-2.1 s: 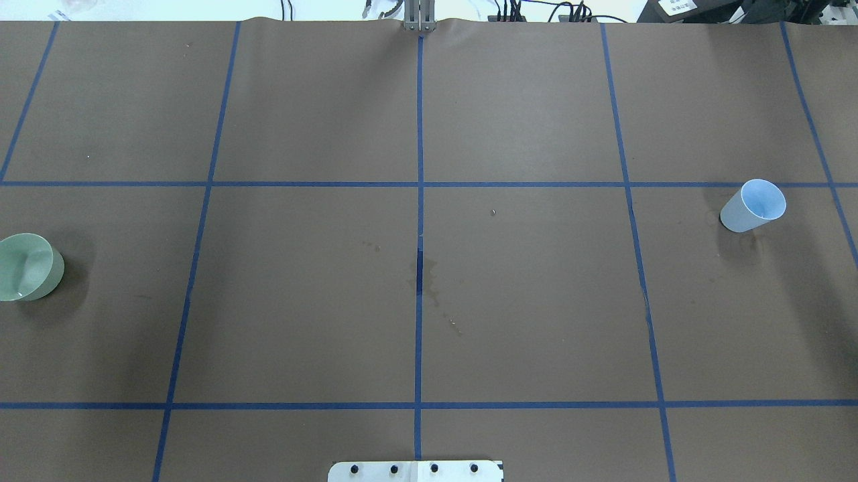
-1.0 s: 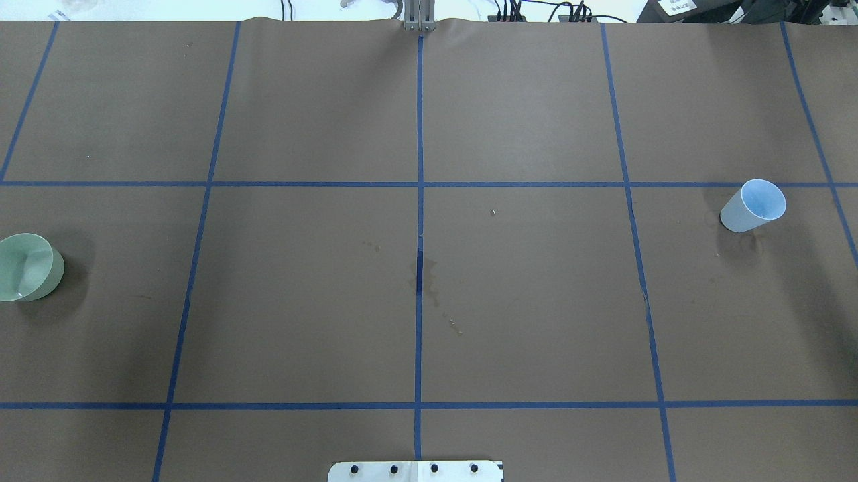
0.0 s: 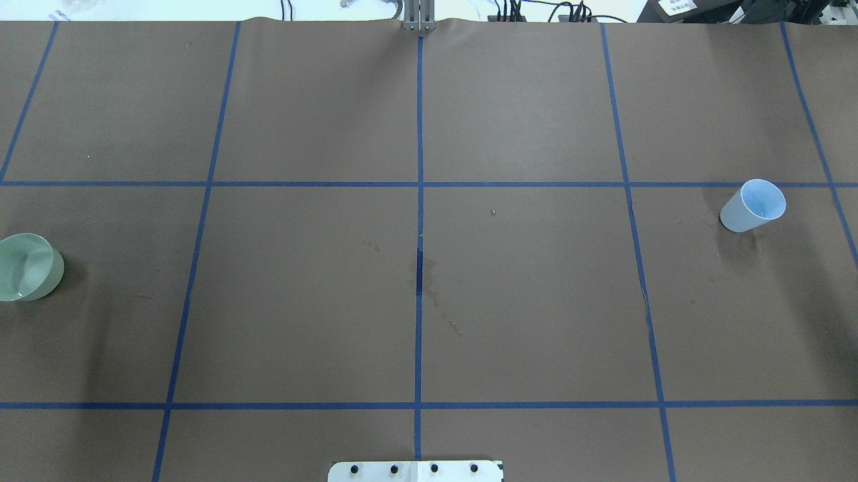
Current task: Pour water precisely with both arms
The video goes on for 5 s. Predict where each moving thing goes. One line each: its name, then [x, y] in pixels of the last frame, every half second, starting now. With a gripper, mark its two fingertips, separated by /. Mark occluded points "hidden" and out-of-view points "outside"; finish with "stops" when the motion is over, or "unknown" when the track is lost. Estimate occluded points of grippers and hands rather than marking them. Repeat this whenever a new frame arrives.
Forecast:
pale green bowl: [25, 268] [25, 268] [25, 268] [38, 254] [103, 220] [262, 217] [397, 246] [415, 253] [425, 259] stops
robot's left gripper: outside outside outside/[8, 266] outside/[5, 261] [67, 223]/[68, 223] [244, 226]/[245, 225] [374, 257]/[375, 256] [393, 266]/[394, 266] [391, 266]/[393, 266] [375, 265]/[407, 258] [358, 239]/[413, 226]

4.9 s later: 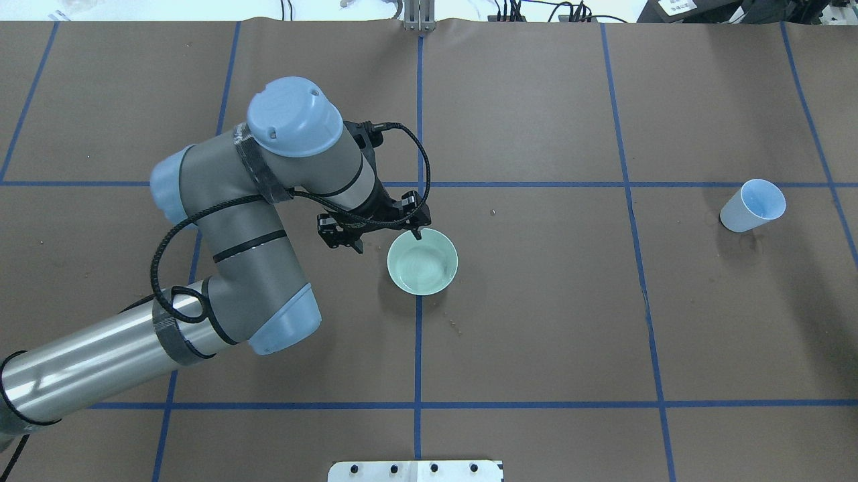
robot's left gripper: [361, 242]/[415, 230] [351, 229]/[407, 214] [340, 212]/[395, 196] [339, 211]/[394, 195] [339, 212]/[394, 196] [339, 210]/[393, 194] [338, 209]/[393, 193] stops
robot's right gripper: outside [823, 209]/[857, 191] [785, 235]/[819, 213] [792, 244]/[823, 218] [773, 250]/[803, 222] [763, 249]/[792, 220] [755, 238]/[785, 211] [742, 227]/[773, 202] [733, 221]/[764, 197] [729, 216]/[759, 193] [728, 215]/[758, 192]

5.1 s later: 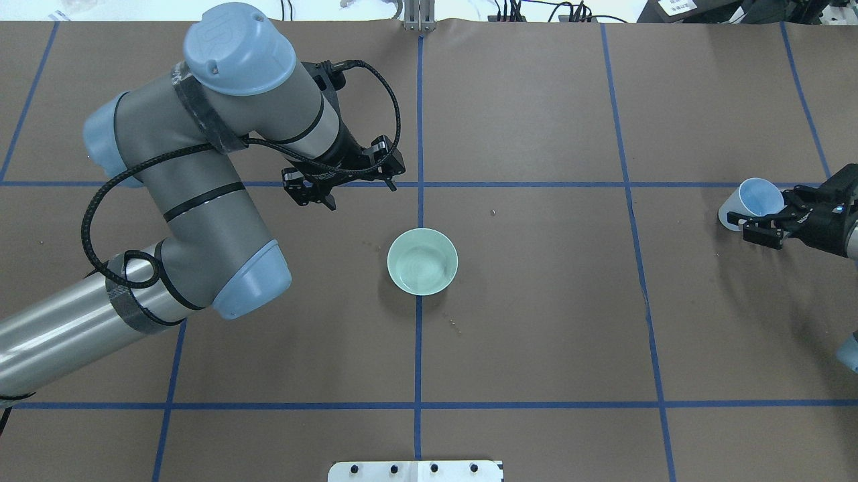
light blue cup: [751, 205] [719, 184] [688, 164] [636, 160] [527, 203] hidden hidden hidden hidden hidden hidden
robot's left gripper: [336, 203]/[391, 187] [334, 197]/[389, 179] [305, 159]/[361, 138] [155, 139]/[210, 129] [65, 133]/[120, 130] [42, 133]/[98, 132] [35, 135]/[90, 134] stops
robot's right gripper: [728, 215]/[758, 192] [724, 209]/[748, 191] [686, 179]/[711, 162] [612, 159]/[640, 141] [507, 212]/[539, 189] [459, 265]/[488, 238] [454, 280]/[479, 249] [454, 283]/[476, 252] [448, 282]/[466, 248] [456, 280]/[472, 245] [461, 279]/[476, 243]

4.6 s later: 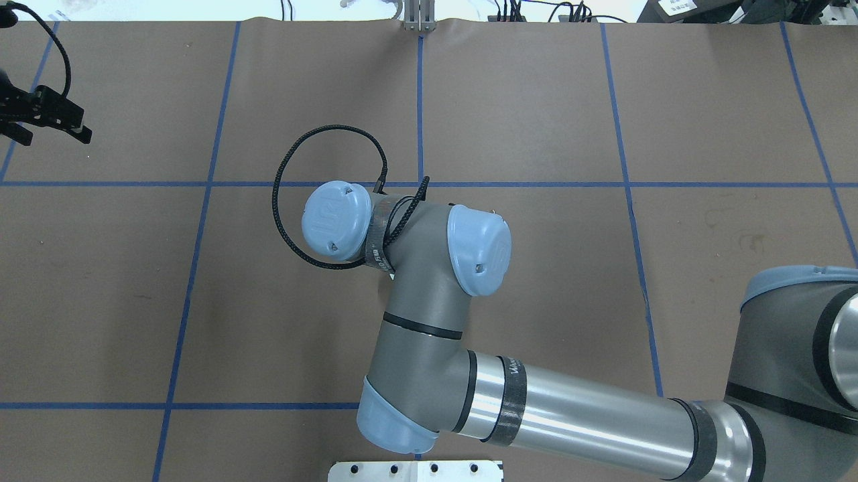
light blue cup: hidden hidden hidden hidden [552, 203] [658, 195] [739, 202] [759, 217] [764, 223] [767, 230] [771, 237]
robot's right gripper: [459, 280]/[475, 244] [460, 279]/[475, 243] [452, 279]/[473, 246] [466, 256]/[494, 229] [560, 208]/[592, 185] [673, 197]/[703, 179] [719, 210]/[742, 195] [739, 225]/[760, 207] [752, 232]/[773, 211] [750, 241]/[770, 219] [749, 246]/[771, 223]

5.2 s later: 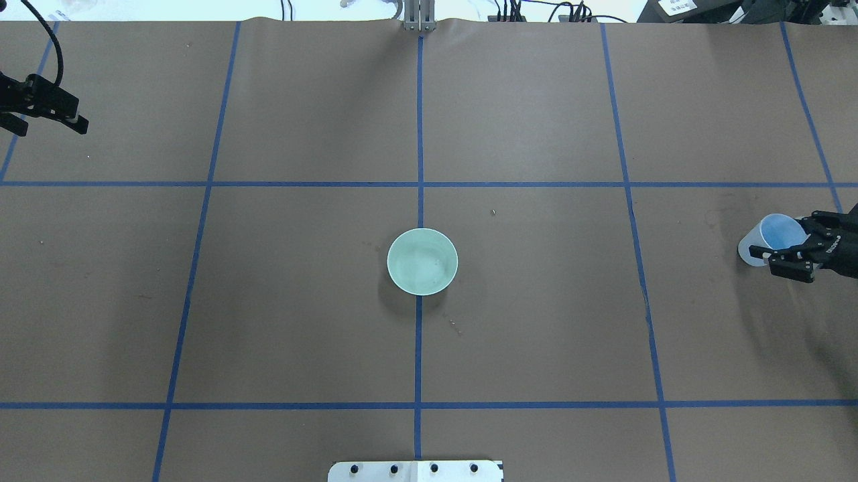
pale green bowl: [422, 261] [422, 261] [422, 261] [422, 261] [422, 261] [422, 261] [422, 261] [422, 261] [419, 262] [425, 251] [347, 203]
robot's left gripper: [27, 130]/[83, 129] [27, 130]/[83, 129] [28, 130]/[84, 129] [35, 131]/[92, 128] [153, 178]/[209, 170] [282, 248]/[336, 240] [342, 261]/[394, 255] [359, 266]/[405, 261] [375, 270]/[397, 267] [391, 257]/[392, 257] [321, 206]/[322, 206]
robot's right gripper: [750, 249]/[775, 222] [752, 253]/[780, 223] [767, 263]/[795, 232] [797, 282]/[825, 251] [839, 293]/outside outside outside outside outside outside outside

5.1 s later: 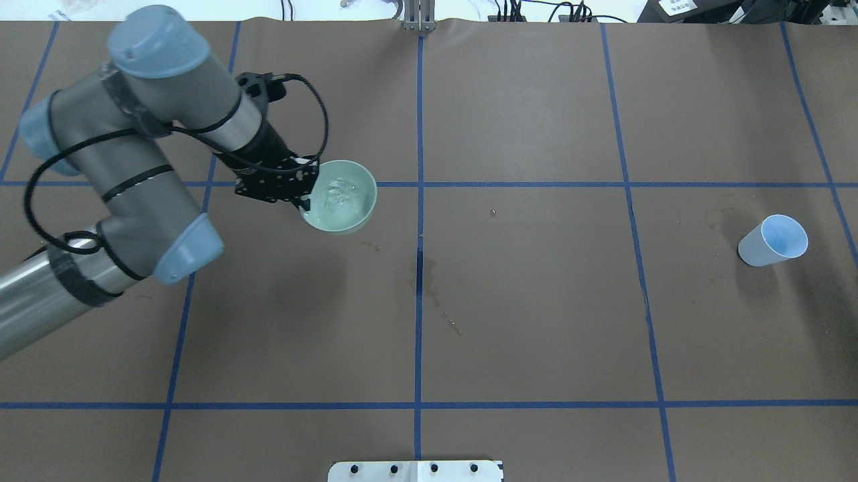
pale green bowl: [338, 197] [205, 217] [83, 236] [72, 242] [61, 247] stops
robot's left gripper: [301, 207]/[302, 207] [123, 225]/[124, 225] [42, 240]/[43, 240] [28, 245]/[29, 245] [5, 235]/[34, 235] outside/[0, 189] outside outside outside outside outside

